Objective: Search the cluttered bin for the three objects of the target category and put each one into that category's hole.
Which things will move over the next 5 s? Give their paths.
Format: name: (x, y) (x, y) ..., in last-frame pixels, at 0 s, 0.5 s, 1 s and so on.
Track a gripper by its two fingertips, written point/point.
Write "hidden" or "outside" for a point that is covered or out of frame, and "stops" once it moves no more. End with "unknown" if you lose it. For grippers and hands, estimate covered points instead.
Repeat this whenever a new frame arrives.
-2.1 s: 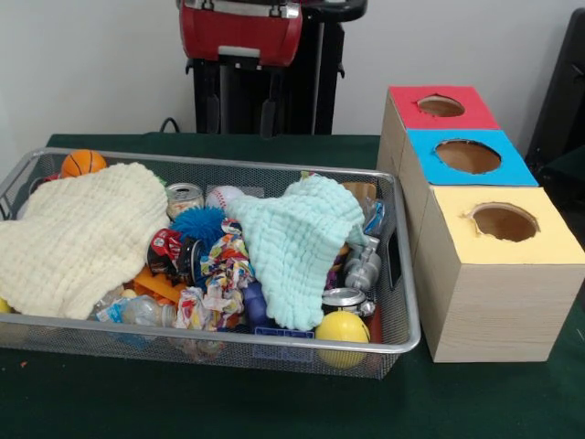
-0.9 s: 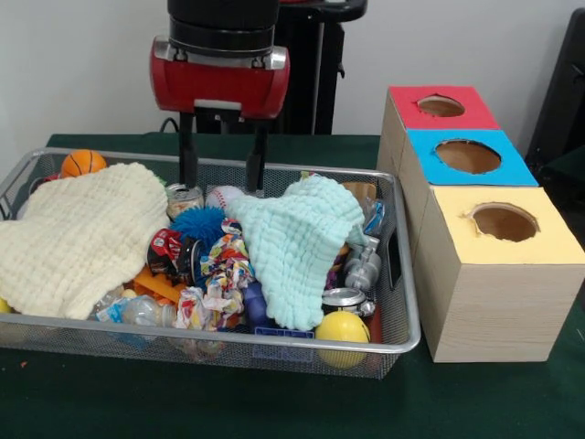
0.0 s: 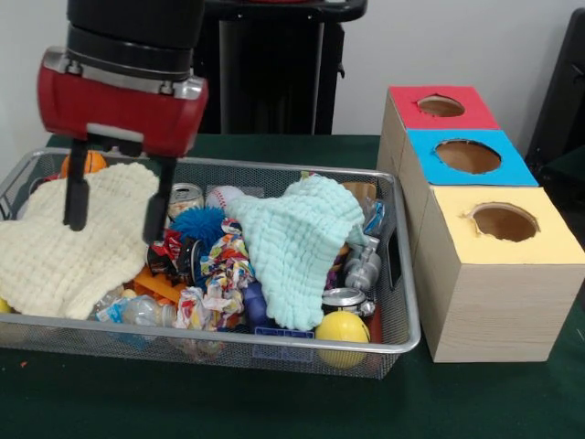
cream cloth: (80, 240) (80, 240) (80, 240) (80, 240) (80, 240) (80, 242) (78, 245) (76, 251) (100, 267) (179, 270) (223, 261)
gripper: (145, 236)/(87, 227) (62, 238)/(6, 224) (48, 230)/outside (71, 252)/(25, 240) (97, 275)/(56, 266) (107, 296)/(70, 288) (90, 296)/(90, 296) (99, 290)/(99, 290) (118, 261)/(118, 261) (174, 192)/(174, 192) (232, 152)/(232, 152)

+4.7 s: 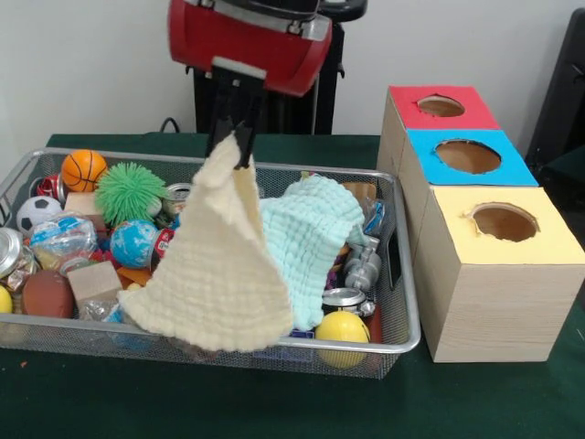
cream cloth: (218, 267) (226, 257) (219, 229) (206, 210) (195, 209) (197, 237) (207, 252) stops
gripper: (220, 159)/(220, 159) (224, 145)/(224, 145) (202, 110)/(202, 110) (187, 73)/(187, 73) (189, 116)/(189, 116) (236, 147)/(200, 132) (248, 159)/(208, 143) (219, 145)/(174, 125) (108, 171)/(60, 147) (45, 251)/(0, 227) (61, 324)/(19, 302)

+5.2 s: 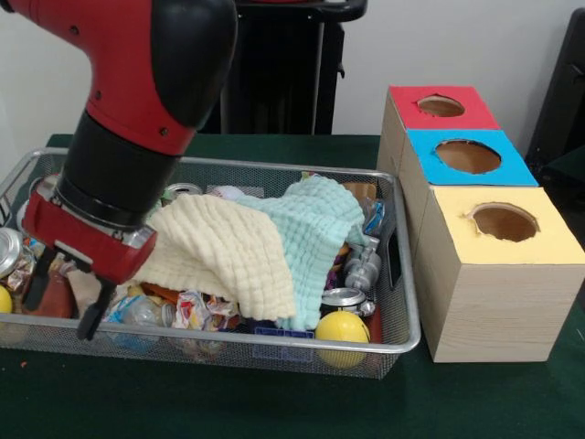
wooden cube: (94, 288) (94, 288) (94, 288) (94, 288) (94, 288) (94, 288) (94, 288) (94, 291) (89, 301) (85, 314) (93, 316)
clear bottle with blue label: (126, 314) (126, 314) (126, 314) (126, 314) (126, 314) (126, 314) (126, 314) (128, 314) (136, 313) (147, 312) (151, 311)
gripper: (68, 332)/(27, 311) (75, 342)/(38, 322) (39, 310)/outside (29, 229)/outside (42, 199)/(2, 172) (38, 217)/(1, 192) (36, 261)/(2, 238) (72, 272)/(42, 252) (74, 285)/(45, 265) (42, 320)/(15, 301) (47, 324)/(27, 308)

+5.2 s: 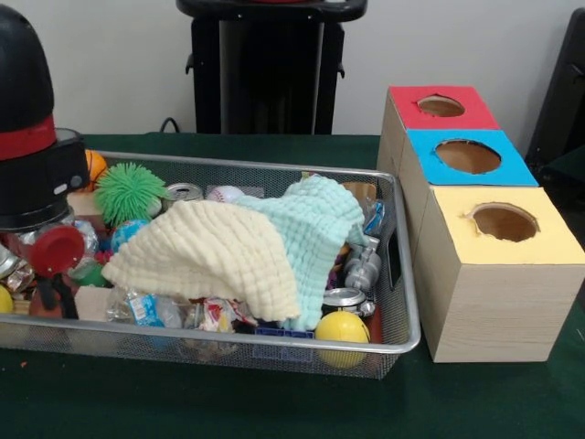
cream cloth: (212, 255) (240, 258) (260, 258) (262, 258) (248, 258) stops
brown toy football: (53, 305) (99, 307) (126, 313) (116, 310) (103, 307) (94, 305) (96, 305) stops
wooden cube: (96, 317) (154, 323) (185, 323) (188, 318) (157, 320) (150, 317) stops
clear bottle with blue label: (153, 311) (210, 313) (238, 315) (262, 312) (251, 311) stops
crushed plastic bottle: (65, 247) (65, 249) (65, 249) (65, 249) (65, 249) (65, 249) (65, 249) (63, 252) (55, 258) (47, 264) (47, 268)
gripper: (64, 325)/(46, 311) (146, 332)/(126, 322) (181, 334)/(160, 325) (195, 334)/(163, 324) (185, 281)/(150, 270) (134, 225)/(99, 210) (82, 217)/(52, 200) (70, 235)/(44, 216) (54, 249)/(32, 228) (39, 269)/(16, 247) (37, 273)/(15, 254)

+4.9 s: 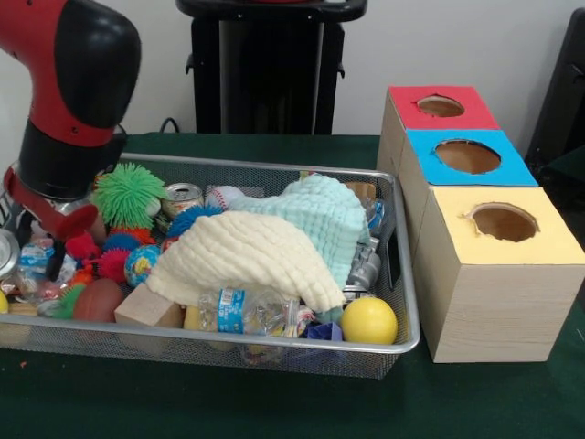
cream cloth: (245, 259) (245, 259) (245, 259) (255, 260) (274, 256) (276, 257) (270, 259) stops
brown toy football: (98, 305) (103, 305) (107, 308) (125, 312) (123, 315) stops
wooden cube: (150, 317) (150, 317) (152, 321) (170, 326) (200, 326) (199, 327) (192, 328) stops
clear bottle with blue label: (247, 312) (247, 312) (247, 312) (253, 313) (265, 313) (261, 312) (256, 312) stops
crushed plastic bottle: (46, 269) (50, 266) (71, 268) (128, 264) (173, 254) (165, 258) (153, 267) stops
gripper: (37, 274)/(14, 254) (35, 269)/(17, 255) (47, 264)/(36, 261) (114, 288)/(102, 290) (215, 286)/(200, 293) (205, 292)/(178, 298) (151, 288)/(112, 288) (38, 264)/outside outside (7, 233)/outside (39, 239)/(9, 228)

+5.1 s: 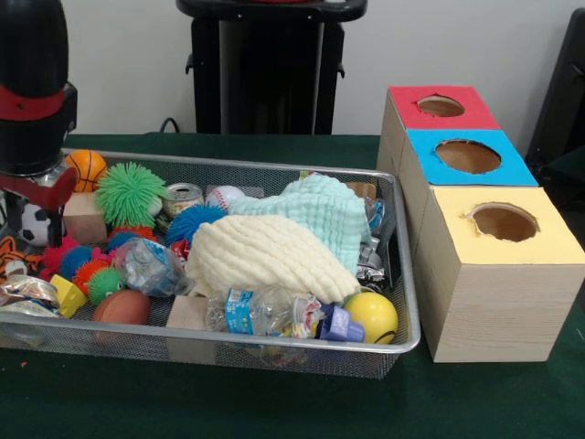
multicoloured spiky caterpillar toy: (82, 269) (79, 269) (77, 270) (74, 268) (70, 266) (70, 268) (70, 268) (64, 267) (45, 263) (33, 252) (46, 238)
orange striped toy tiger: (16, 260) (16, 262) (16, 263) (13, 266) (9, 271) hidden hidden hidden (3, 241) (5, 201) (9, 181)
gripper: (42, 243)/(12, 231) (39, 271)/(11, 259) (35, 276)/(7, 263) (33, 276)/(6, 263) (5, 281)/outside outside outside outside outside outside (19, 177)/(18, 177)

